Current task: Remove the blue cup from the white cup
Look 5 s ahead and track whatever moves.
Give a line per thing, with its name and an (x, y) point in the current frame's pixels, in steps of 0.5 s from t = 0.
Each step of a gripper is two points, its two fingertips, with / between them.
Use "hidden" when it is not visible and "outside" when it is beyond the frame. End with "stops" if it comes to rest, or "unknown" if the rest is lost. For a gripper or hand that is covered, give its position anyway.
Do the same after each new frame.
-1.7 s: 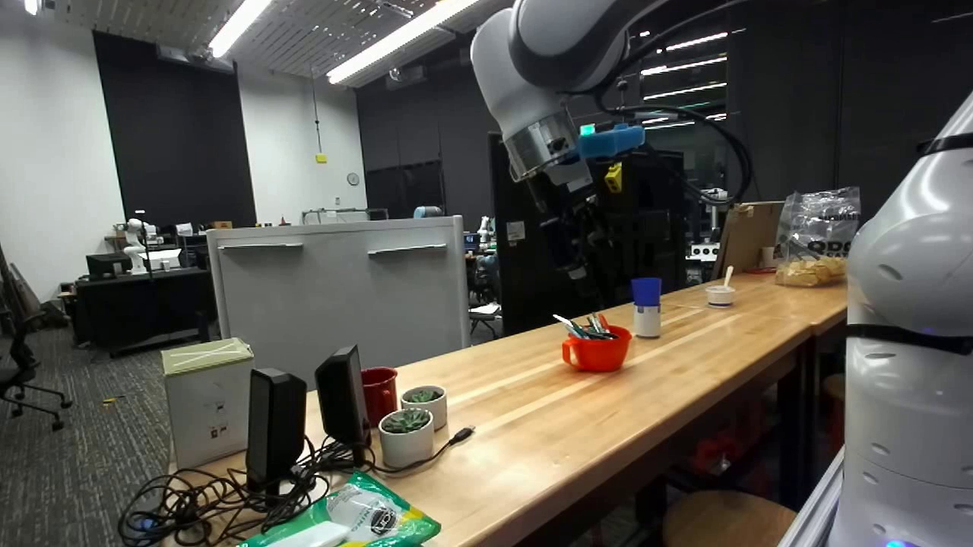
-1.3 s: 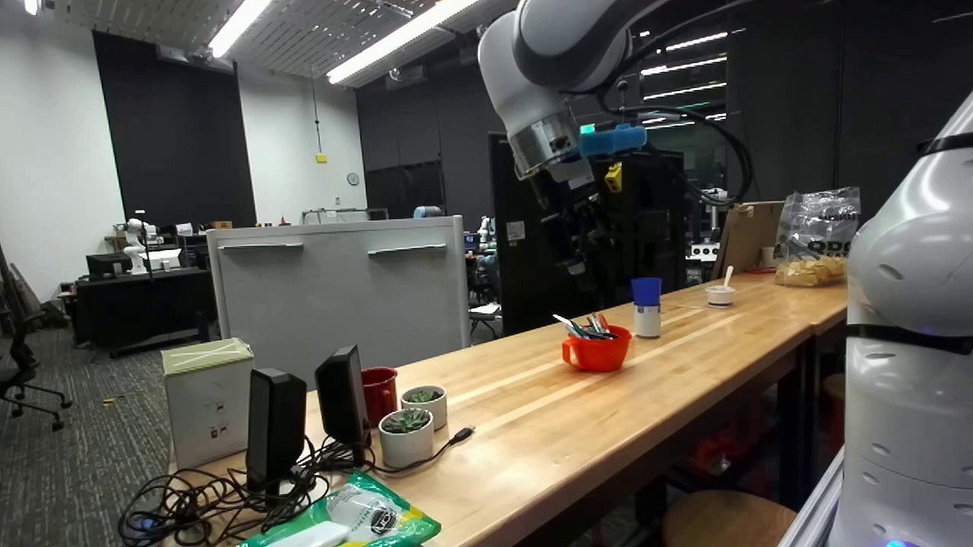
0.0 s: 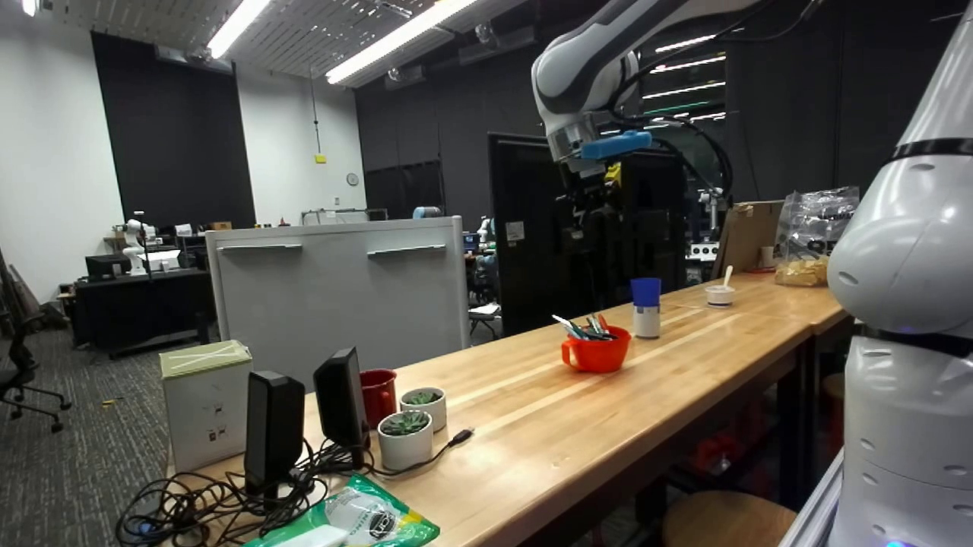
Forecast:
gripper: (617, 240)/(587, 252) (615, 240)/(585, 252) (613, 239)/(583, 250) (617, 240)/(589, 248) (626, 239)/(603, 247) (643, 242)/(619, 249) (645, 241)/(621, 249) (643, 246)/(621, 254) (647, 256)/(627, 265) (652, 264)/(633, 272) (653, 269)/(633, 276)

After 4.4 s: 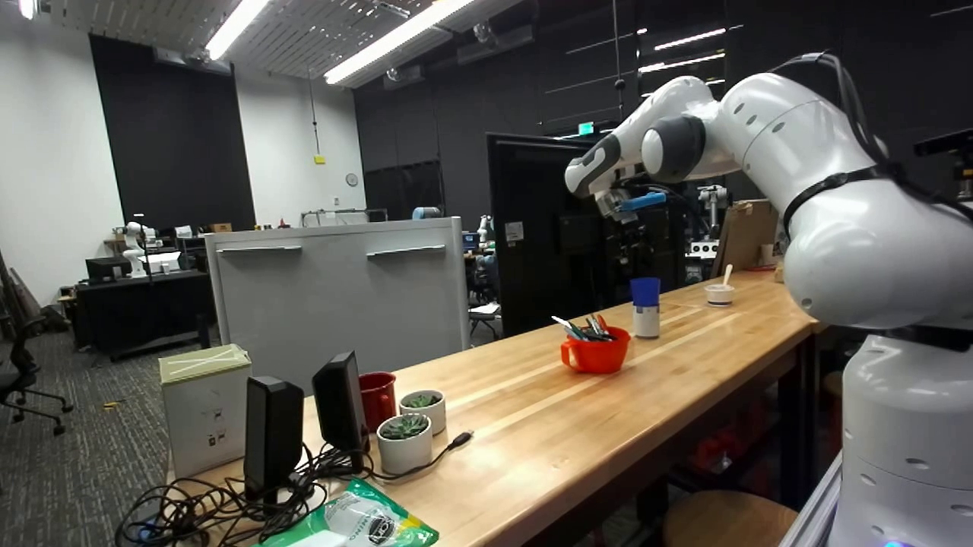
blue plastic cup: (646, 296) (646, 296) (646, 296) (646, 296) (648, 296) (650, 293) (649, 285) (644, 272) (629, 253) (599, 235) (558, 232)
gripper: (652, 263)/(632, 271) (653, 268)/(633, 275) (653, 274)/(633, 281) (654, 284)/(635, 291) (652, 289)/(639, 294) (645, 285)/(643, 286) (643, 277)/(643, 278) (638, 264)/(638, 265) (628, 239)/(627, 240) (594, 220)/(594, 220) (554, 218)/(553, 218)

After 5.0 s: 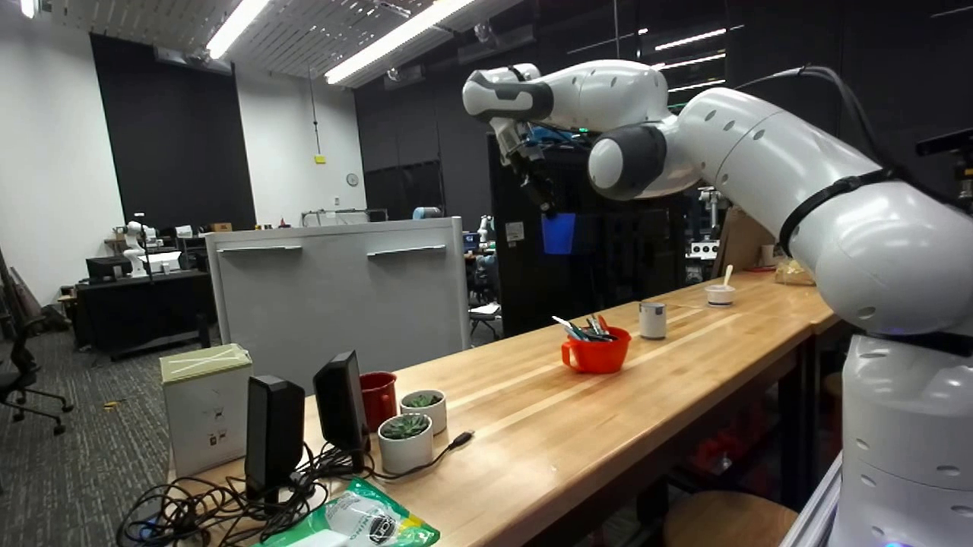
blue plastic cup: (558, 232) (534, 235) (530, 237) (528, 239) (528, 239) (516, 248) (505, 258) (496, 271) (492, 292) (488, 313) (487, 334)
gripper: (554, 218)/(553, 218) (529, 220)/(528, 220) (524, 221)/(524, 221) (524, 222)/(524, 222) (524, 222)/(524, 222) (515, 227)/(514, 227) (498, 235)/(497, 235) (493, 255)/(492, 256) (488, 278)/(487, 278) (484, 300)/(484, 301) (483, 322)/(483, 322)

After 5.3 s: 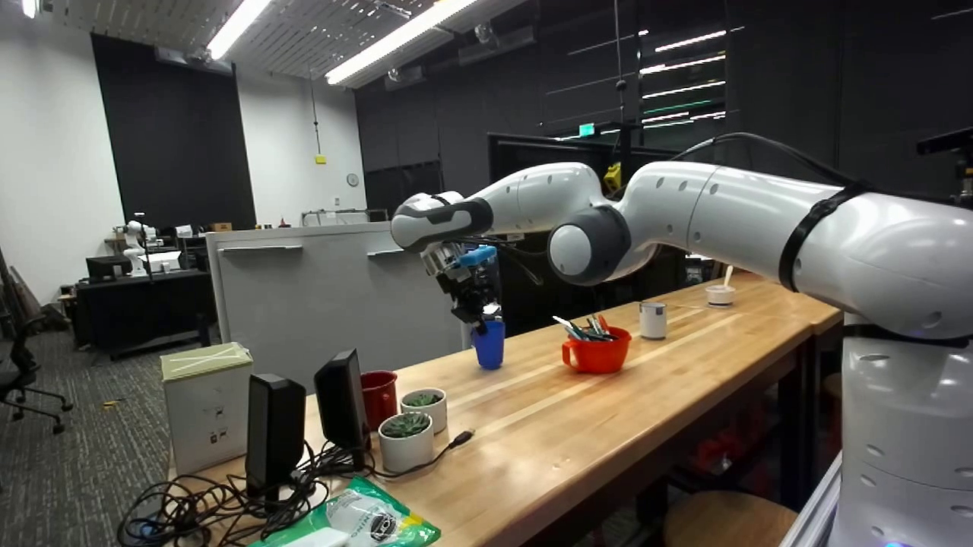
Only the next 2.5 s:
gripper: (484, 332)/(484, 333) (487, 335)/(484, 339) (485, 322)/(475, 332) (478, 278)/(465, 289) (479, 236)/(464, 244) (512, 219)/(495, 222)

